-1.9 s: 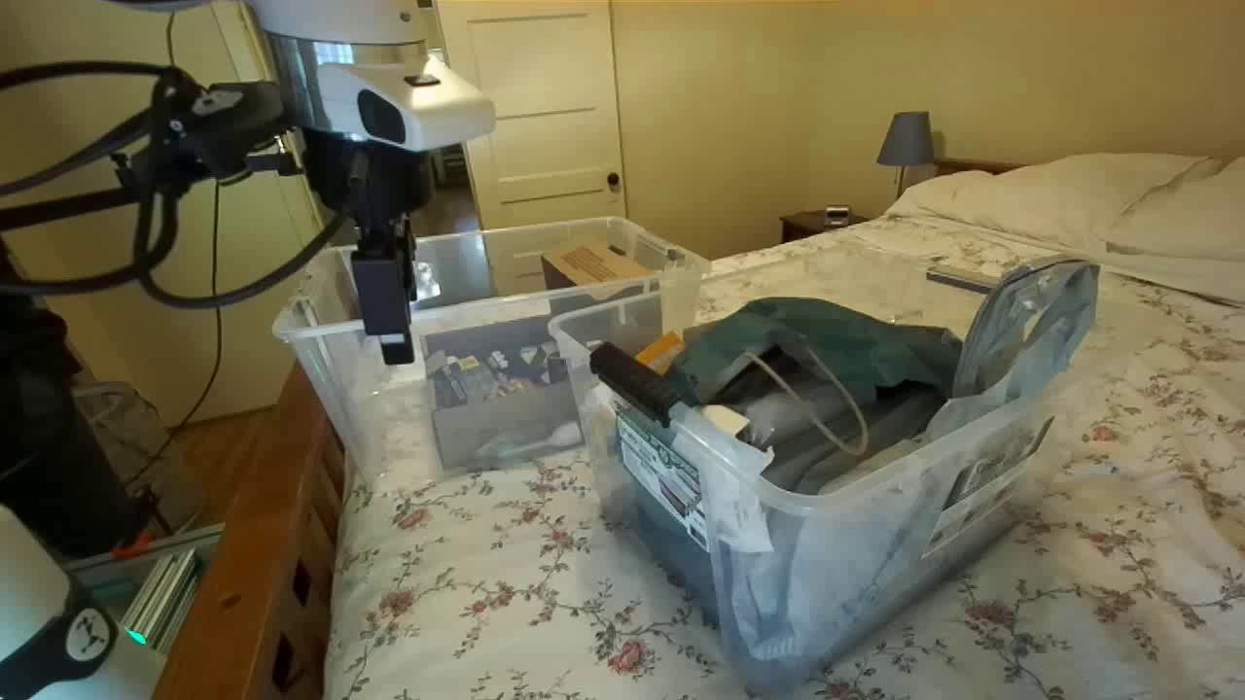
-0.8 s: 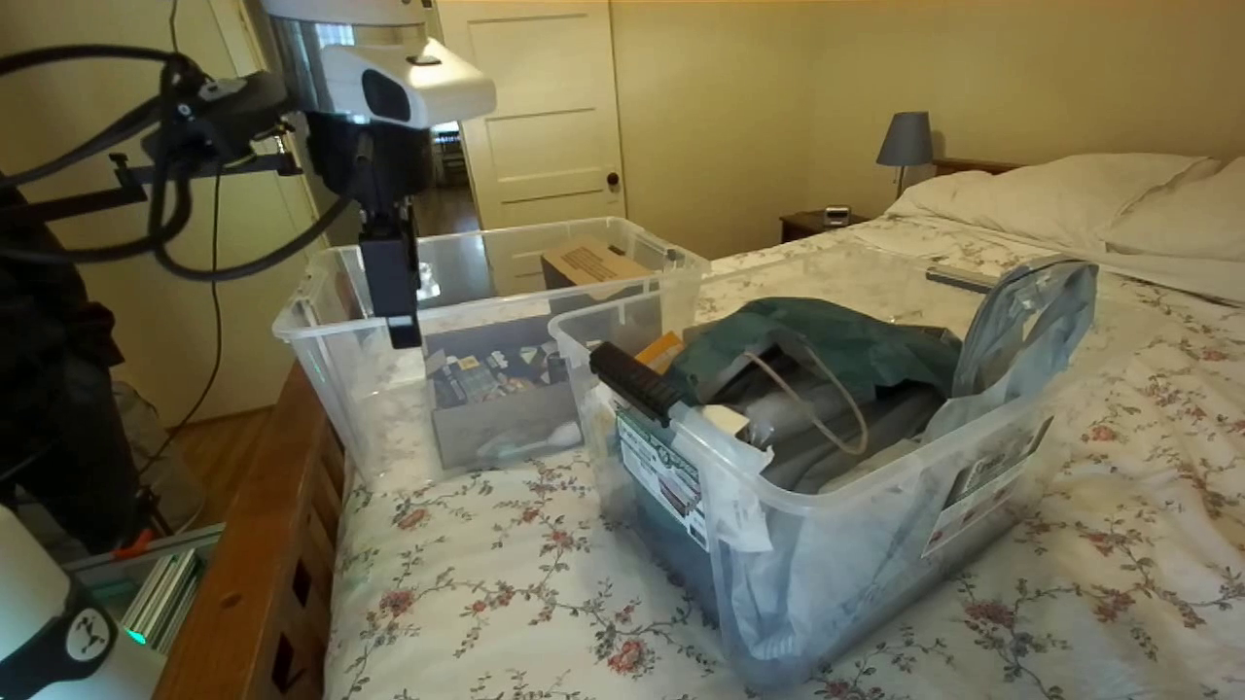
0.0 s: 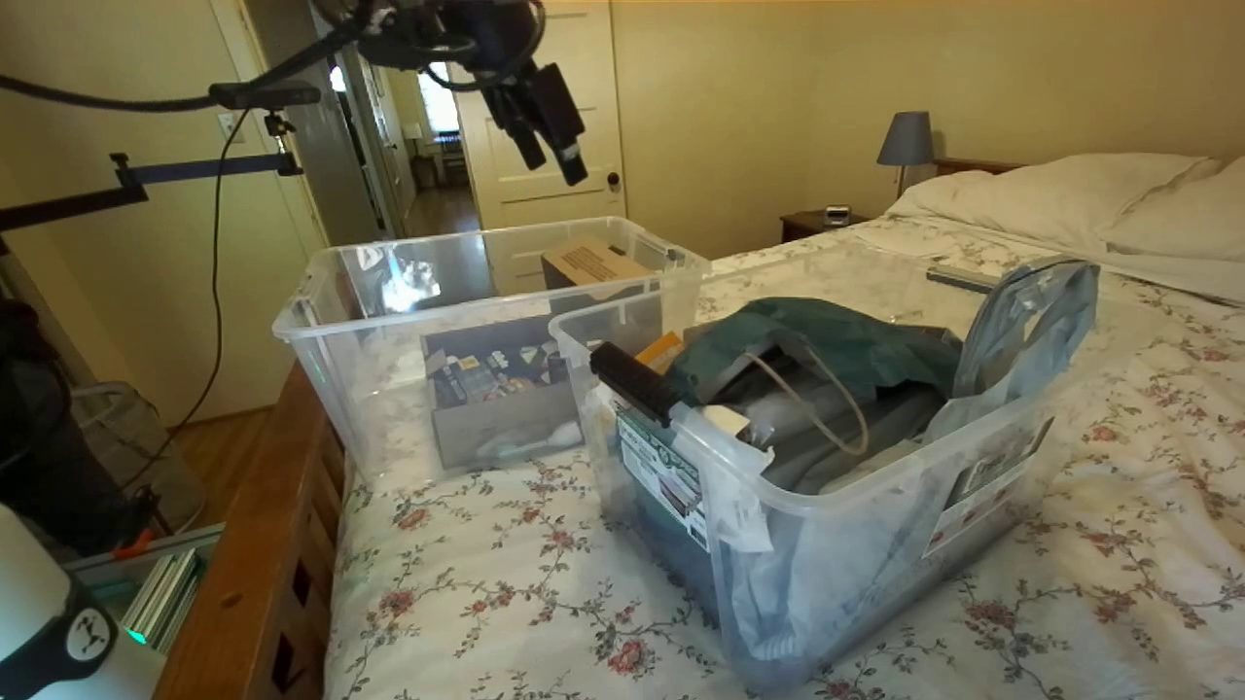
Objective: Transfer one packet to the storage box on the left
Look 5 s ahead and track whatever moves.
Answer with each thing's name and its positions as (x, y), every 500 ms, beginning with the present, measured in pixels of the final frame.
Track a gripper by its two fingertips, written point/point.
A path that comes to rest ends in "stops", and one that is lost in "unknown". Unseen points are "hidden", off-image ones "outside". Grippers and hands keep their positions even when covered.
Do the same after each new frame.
gripper: (578, 180)/(541, 167) (626, 183)/(583, 178) (628, 185)/(585, 180) (683, 258)/(632, 235) (702, 275)/(651, 249) (723, 303)/(672, 275) (728, 350)/(687, 313) (728, 341)/(685, 312) (747, 347)/(700, 329) (741, 369)/(699, 350) (714, 381)/(695, 370)

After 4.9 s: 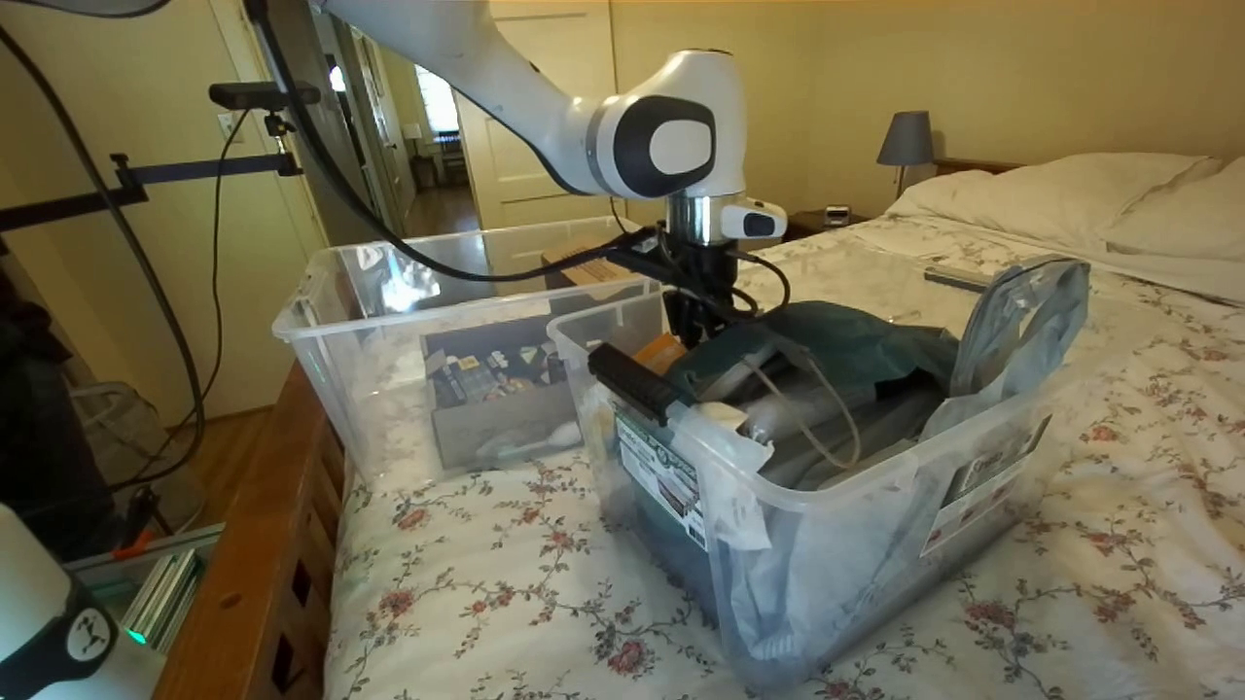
Gillette razor blade packet: (665, 395) (660, 359) (704, 261) (611, 210) (517, 159) (448, 190) (430, 218) (469, 253) (492, 288) (493, 321) (493, 345)
gripper: (716, 383)/(695, 372) (710, 352)/(697, 344) (730, 247)/(724, 244) (706, 157)/(706, 156) (540, 145)/(540, 144) (474, 169)/(474, 169) (450, 197)/(449, 197) (480, 240)/(479, 240) (503, 265)/(502, 265) (493, 277)/(492, 277) (482, 322)/(481, 322)

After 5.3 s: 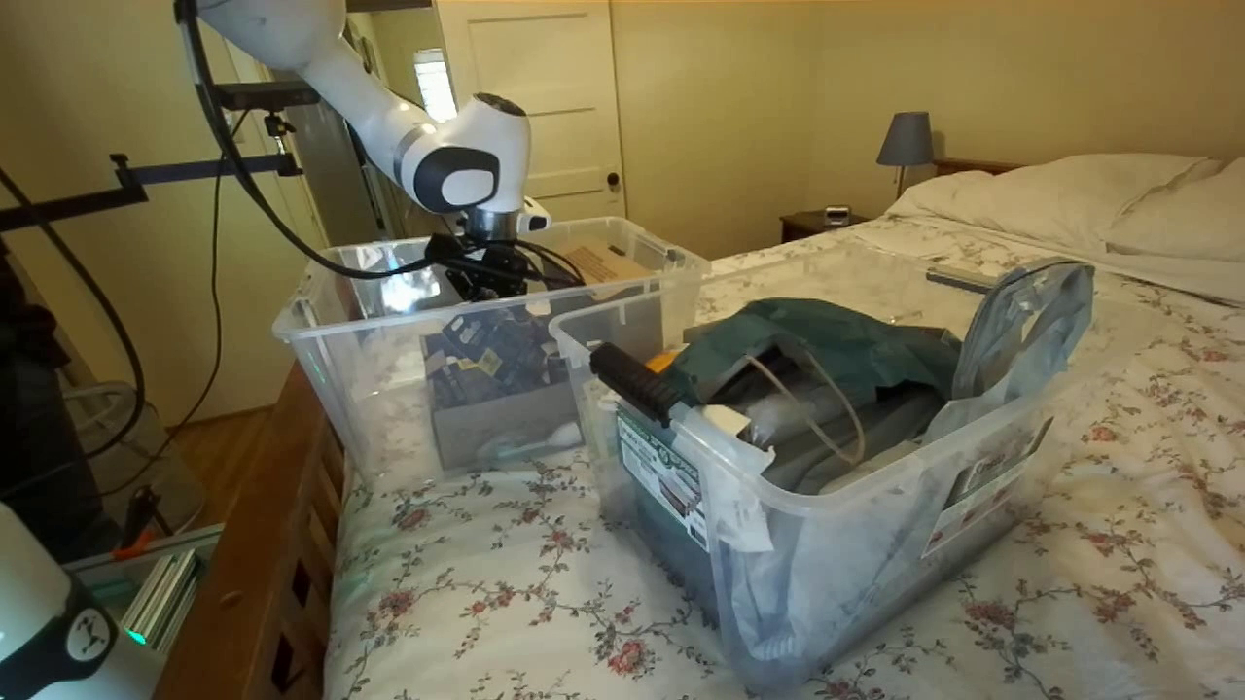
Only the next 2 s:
gripper: (484, 321)/(483, 321) (512, 338)/(511, 338) (513, 334)/(492, 333) (522, 261)/(478, 245) (567, 223)/(522, 206)

